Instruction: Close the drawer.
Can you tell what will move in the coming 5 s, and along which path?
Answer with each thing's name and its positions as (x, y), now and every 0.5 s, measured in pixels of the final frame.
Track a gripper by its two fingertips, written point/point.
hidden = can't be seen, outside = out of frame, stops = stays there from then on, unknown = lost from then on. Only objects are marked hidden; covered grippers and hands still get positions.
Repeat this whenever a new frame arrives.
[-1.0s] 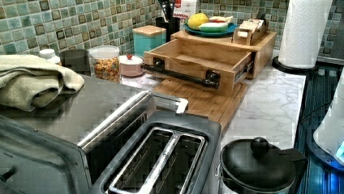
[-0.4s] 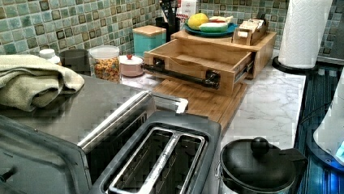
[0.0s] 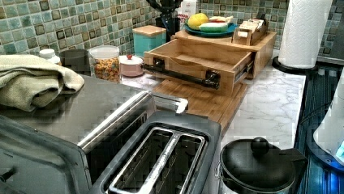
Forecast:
wooden drawer with black handle: (197, 65) (197, 65) (197, 65) (197, 65) (197, 65) (197, 65) (204, 61) (211, 55) (216, 52) stops
black robot gripper: (168, 31)/(171, 31) (164, 47)/(167, 47) (153, 61)/(156, 60) (160, 80)/(163, 79) (165, 83)/(168, 82) (170, 86)/(173, 85) (181, 79)/(184, 79) (194, 70)/(197, 70) (202, 64)/(205, 64) stops

